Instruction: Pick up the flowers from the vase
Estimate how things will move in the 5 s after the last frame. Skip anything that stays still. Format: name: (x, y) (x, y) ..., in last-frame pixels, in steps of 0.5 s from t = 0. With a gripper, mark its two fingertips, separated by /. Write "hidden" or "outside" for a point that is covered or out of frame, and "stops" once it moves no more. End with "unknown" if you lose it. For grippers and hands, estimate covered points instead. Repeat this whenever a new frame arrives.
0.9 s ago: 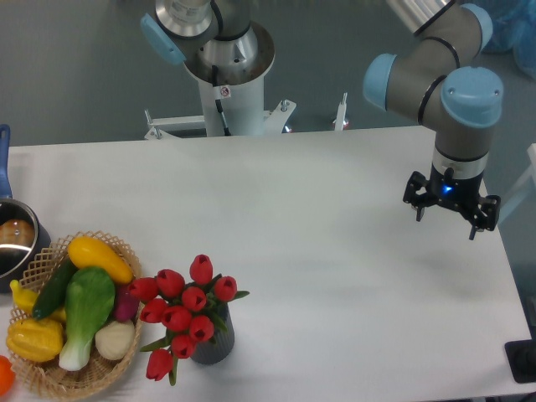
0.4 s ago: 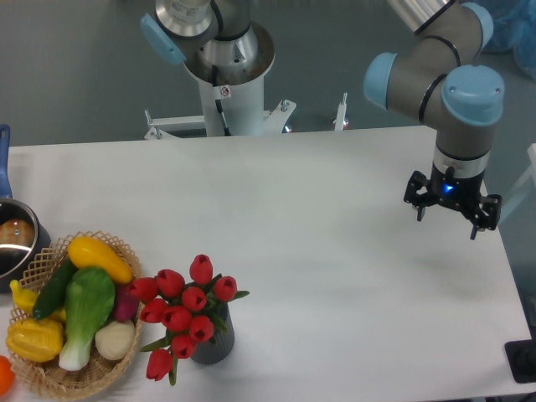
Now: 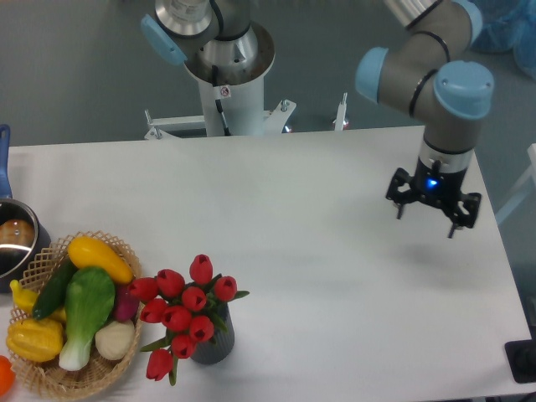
red tulip bouquet: (186, 315) (186, 315) (186, 315) (186, 315) (186, 315) (186, 315) (186, 315) (168, 319) (171, 317) (177, 313) (187, 295)
gripper: (449, 235)/(403, 218) (377, 235)/(333, 213) (324, 237)/(280, 212) (277, 244)/(234, 211) (247, 279)/(209, 240) (247, 296)/(209, 255) (232, 307)/(196, 264) (206, 309)/(178, 272) (194, 292)/(194, 292) (199, 288)/(199, 288) (209, 272)/(209, 272)

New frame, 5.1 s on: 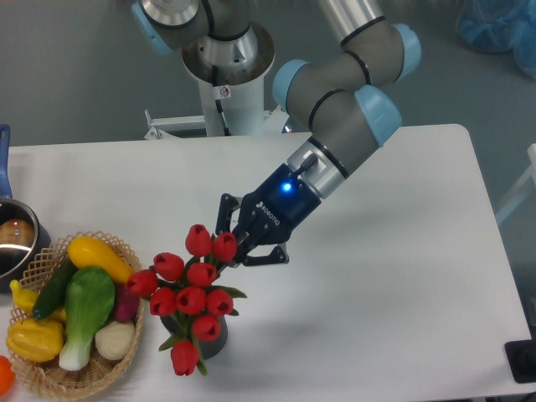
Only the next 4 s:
red tulip bouquet: (188, 293) (210, 262) (232, 229) (259, 197) (330, 203) (380, 236) (383, 255) (382, 260) (384, 260)
gripper: (211, 271)/(211, 271) (223, 245)/(223, 245) (238, 220)/(238, 220) (261, 191)/(261, 191) (330, 193)/(330, 193) (382, 217)/(382, 217) (395, 223)/(395, 223) (394, 223)/(394, 223) (398, 216)/(398, 216)

